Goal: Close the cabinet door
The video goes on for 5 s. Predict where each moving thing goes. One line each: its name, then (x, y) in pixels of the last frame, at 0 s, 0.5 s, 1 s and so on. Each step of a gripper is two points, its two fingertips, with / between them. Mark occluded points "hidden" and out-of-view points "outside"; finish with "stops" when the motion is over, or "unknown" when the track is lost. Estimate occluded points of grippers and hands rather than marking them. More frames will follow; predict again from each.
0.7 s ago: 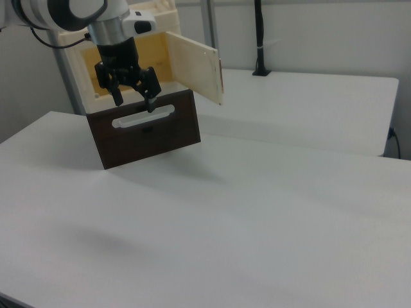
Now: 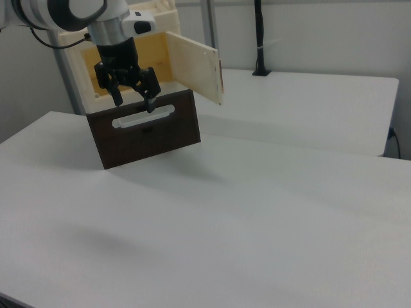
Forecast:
cream cabinet door with orange handle: (195, 67) (195, 67) (195, 67) (195, 67) (195, 67) (195, 67) (178, 67) (153, 68) (138, 67) (134, 64) (134, 64)
gripper: (151, 111)/(122, 105) (159, 99)/(139, 96) (176, 54)/(176, 54) (190, 23)/(190, 23) (209, 32)/(208, 32) (212, 40)/(212, 39) (202, 47)/(201, 47) (179, 58)/(179, 57) (135, 74)/(134, 74) (114, 68)/(114, 68) (117, 88)/(116, 87)

